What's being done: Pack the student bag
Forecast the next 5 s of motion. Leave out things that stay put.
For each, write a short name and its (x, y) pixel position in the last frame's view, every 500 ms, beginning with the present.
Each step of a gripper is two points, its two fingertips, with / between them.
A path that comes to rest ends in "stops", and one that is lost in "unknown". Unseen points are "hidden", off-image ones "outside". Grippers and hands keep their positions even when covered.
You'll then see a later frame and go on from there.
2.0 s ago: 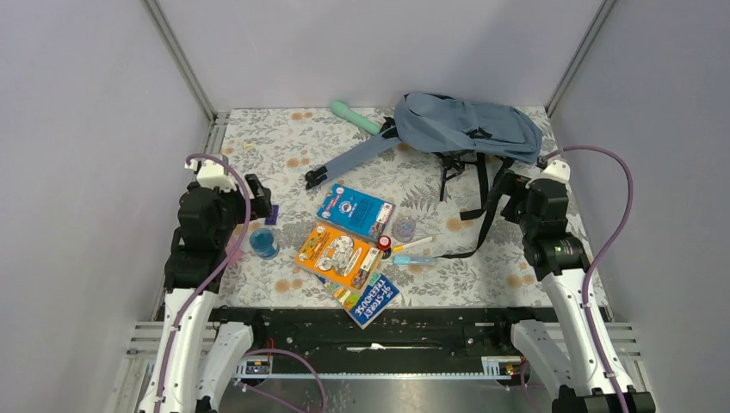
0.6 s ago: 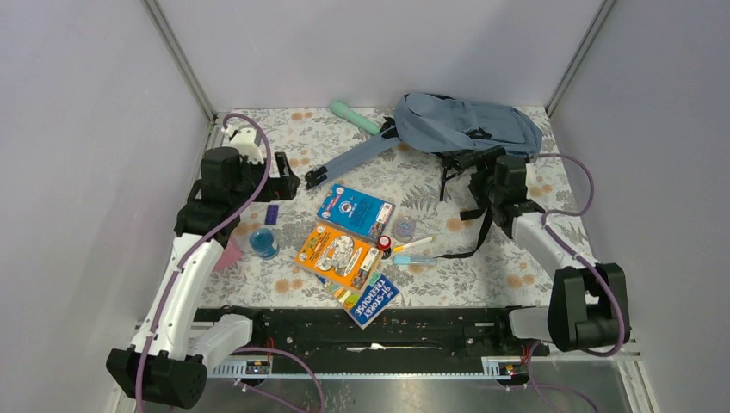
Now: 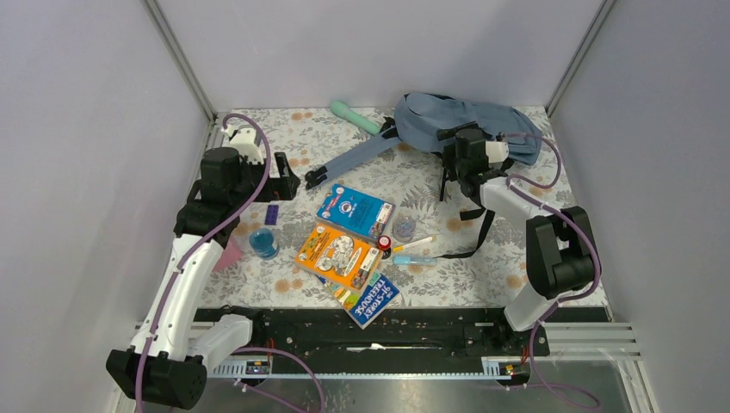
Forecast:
blue-grey backpack: (465, 128) (465, 128) (465, 128) (479, 122) (470, 107) (455, 64) (417, 85) (409, 98) (410, 96) (405, 104) (387, 130)
robot's left gripper: (265, 179)/(298, 179) (265, 179)/(298, 179) (264, 179)/(298, 179) (264, 179)/(298, 179) (266, 175)/(299, 175) (294, 146)/(318, 143) (302, 116)/(332, 138) (337, 108)/(363, 142) (342, 98)/(374, 128) (355, 106)/(356, 107) (358, 89)/(358, 89)
robot's right gripper: (440, 132)/(448, 159) (448, 127)/(454, 155) (450, 126)/(455, 143) (473, 116)/(473, 116) (483, 81)/(483, 81) (481, 29)/(481, 29) (448, 40)/(448, 40) (433, 56)/(433, 56) (432, 58)/(432, 58) (430, 66)/(430, 67) (420, 107)/(442, 114)

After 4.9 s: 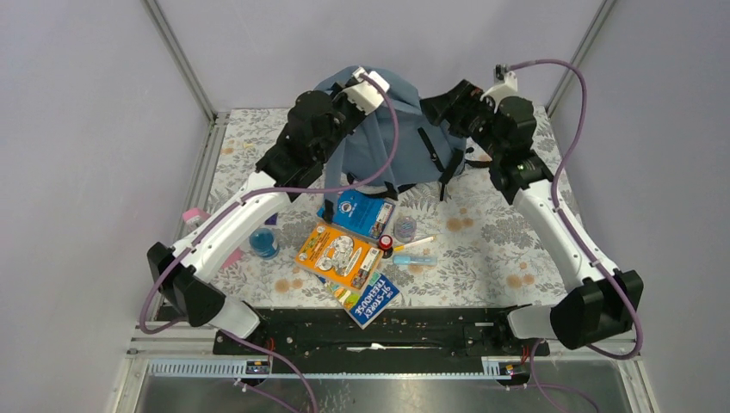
blue-grey backpack: (389, 133) (369, 101) (366, 134) (369, 178) (370, 194) stops
robot's left gripper: (356, 90)/(357, 90) (353, 55)/(353, 56) (340, 124)/(340, 125) (338, 185)/(366, 210) (349, 215)/(369, 240) (292, 195)/(321, 193) (293, 209)/(318, 207) (299, 214)/(316, 212) (301, 213)/(315, 212) (303, 214)/(314, 212) (307, 213)/(310, 213)
robot's right gripper: (419, 102)/(441, 110) (423, 141)/(449, 139) (417, 178)/(442, 178) (434, 193)/(461, 195) (435, 203)/(461, 205) (423, 191)/(442, 191) (406, 187)/(420, 186) (404, 186)/(412, 185) (410, 187)/(417, 185) (406, 187)/(412, 186) (410, 187)/(410, 187)

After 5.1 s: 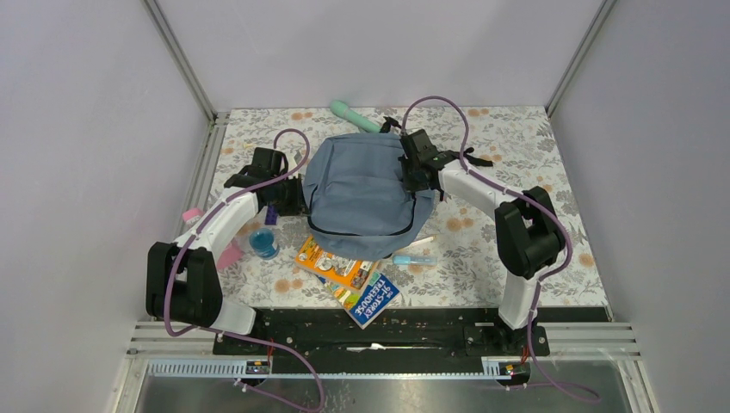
robot's left gripper: (308, 213)/(309, 213) (298, 208)/(310, 207) (332, 204)/(354, 225) (360, 223)/(373, 251) (355, 225)/(366, 244) (364, 240)/(364, 240) (366, 239)/(366, 239) (366, 231)/(366, 231) (368, 227)/(368, 227) (367, 225)/(368, 225) (351, 211)/(373, 228)
robot's right gripper: (410, 187)/(410, 187) (409, 188)/(409, 188) (408, 191)/(408, 191) (407, 190)/(407, 190) (408, 190)/(408, 190) (407, 192)/(407, 192) (405, 197)/(405, 197) (398, 203)/(398, 203) (388, 207)/(388, 207) (380, 210)/(380, 210) (405, 198)/(405, 198)

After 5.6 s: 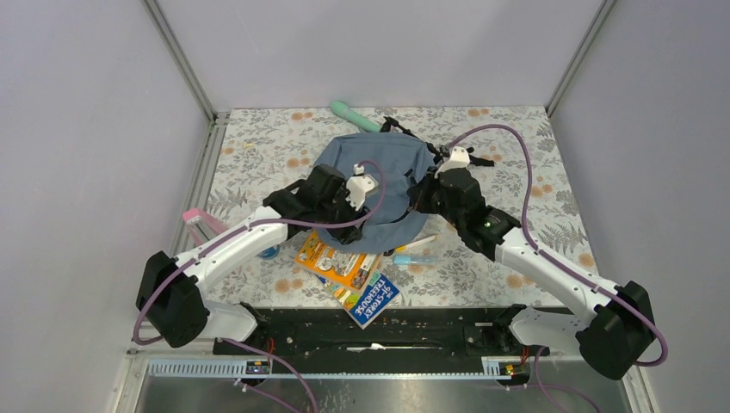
robot's left gripper: (351, 225)/(361, 236) (361, 231)/(361, 232) (360, 232)/(360, 232) (354, 224)/(365, 232) (340, 202)/(363, 223) (369, 210)/(391, 227) (386, 217)/(400, 222) (393, 220)/(399, 221) (395, 216)/(395, 216) (391, 217)/(391, 217) (386, 218)/(387, 218)
robot's right gripper: (409, 190)/(409, 190) (394, 210)/(394, 210) (375, 217)/(375, 217) (370, 217)/(370, 217) (378, 210)/(400, 208) (417, 196)/(447, 200) (419, 211)/(444, 216) (418, 212)/(442, 217) (407, 221)/(432, 227) (400, 218)/(421, 230) (399, 222)/(403, 226)

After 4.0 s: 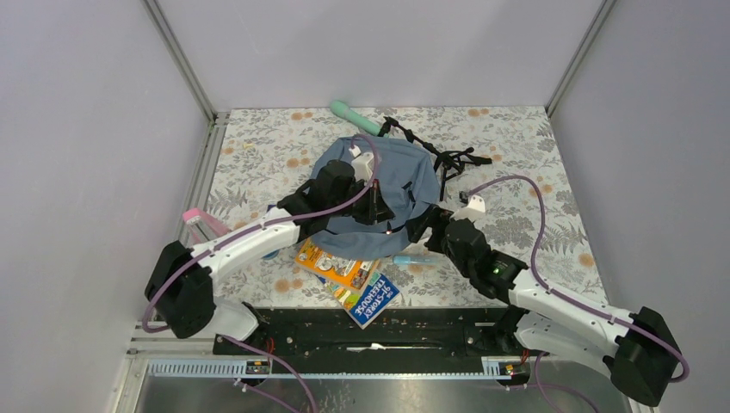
robot's left gripper: (395, 215)/(395, 215) (391, 217)/(391, 217) (386, 218)/(386, 218) (363, 215)/(363, 215) (337, 211)/(337, 211) (320, 207)/(320, 207) (308, 205)/(308, 205) (316, 201)/(317, 201) stops
robot's right gripper: (407, 221)/(432, 228) (400, 218)/(420, 230) (399, 222)/(403, 225) (403, 220)/(403, 220) (408, 218)/(408, 218) (409, 219)/(409, 219) (410, 219)/(410, 219) (391, 204)/(421, 200) (350, 231)/(369, 212) (345, 234)/(358, 218) (350, 230)/(350, 230)

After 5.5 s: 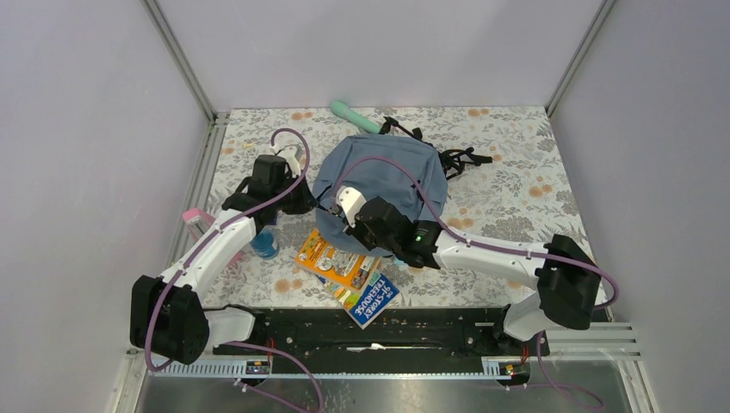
robot's left gripper: (316, 202)/(316, 202) (316, 194)/(316, 194) (314, 194)/(314, 194) (306, 184)/(306, 184) (303, 177)/(304, 177) (302, 166)/(331, 172) (343, 203)/(367, 225) (353, 230)/(375, 255) (345, 253)/(371, 272) (343, 247)/(371, 260) (348, 240)/(362, 238)
robot's right gripper: (355, 227)/(355, 227) (359, 226)/(359, 226) (360, 227)/(360, 227) (355, 230)/(355, 230) (352, 232)/(352, 232) (362, 227)/(389, 204) (404, 229)/(436, 224) (408, 245)/(438, 244) (408, 241)/(437, 242) (396, 238)/(424, 234) (396, 241)/(422, 235)

